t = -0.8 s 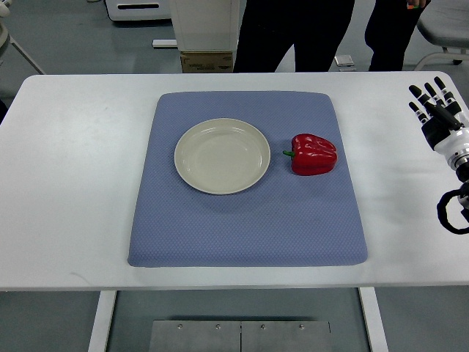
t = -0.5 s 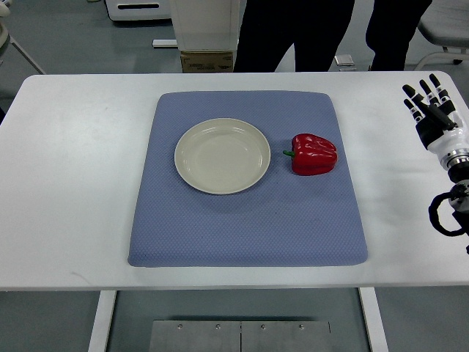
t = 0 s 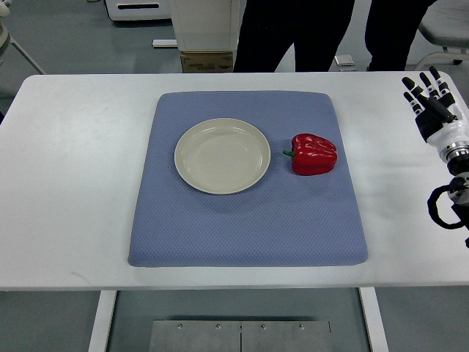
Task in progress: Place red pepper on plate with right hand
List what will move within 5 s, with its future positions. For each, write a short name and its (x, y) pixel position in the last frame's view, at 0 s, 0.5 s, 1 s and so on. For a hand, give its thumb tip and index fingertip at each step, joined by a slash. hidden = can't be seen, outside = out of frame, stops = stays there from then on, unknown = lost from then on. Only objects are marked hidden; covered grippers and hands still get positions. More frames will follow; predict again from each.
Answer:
red bell pepper: (313, 155) (313, 155) (313, 155) (313, 155) (313, 155) (313, 155) (313, 155) (313, 155) (308, 158) (303, 144) (290, 113)
right robot hand: (418, 96)/(404, 79) (393, 81)/(378, 67) (347, 109)/(345, 61) (319, 138)/(306, 79) (300, 168)/(272, 113) (297, 177)/(267, 125) (309, 180)/(280, 130) (313, 178)/(287, 129) (309, 178)/(291, 132) (305, 163)/(290, 117) (294, 133)/(276, 84)

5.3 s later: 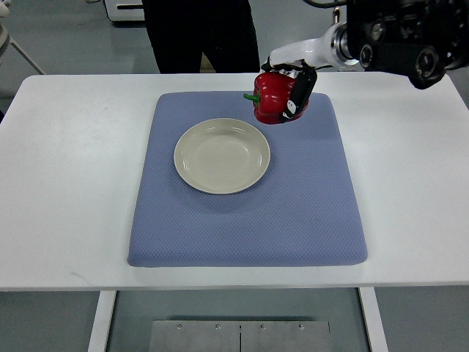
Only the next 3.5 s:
red bell pepper: (279, 98) (242, 104) (225, 117) (212, 126) (202, 138) (202, 156) (213, 156) (214, 156)
right robot hand: (283, 118)/(262, 67) (242, 126)/(232, 73) (224, 137)/(224, 86) (209, 144)/(219, 97) (200, 152)/(215, 106) (203, 159)/(211, 103) (212, 127)/(227, 80) (225, 94)/(251, 59)

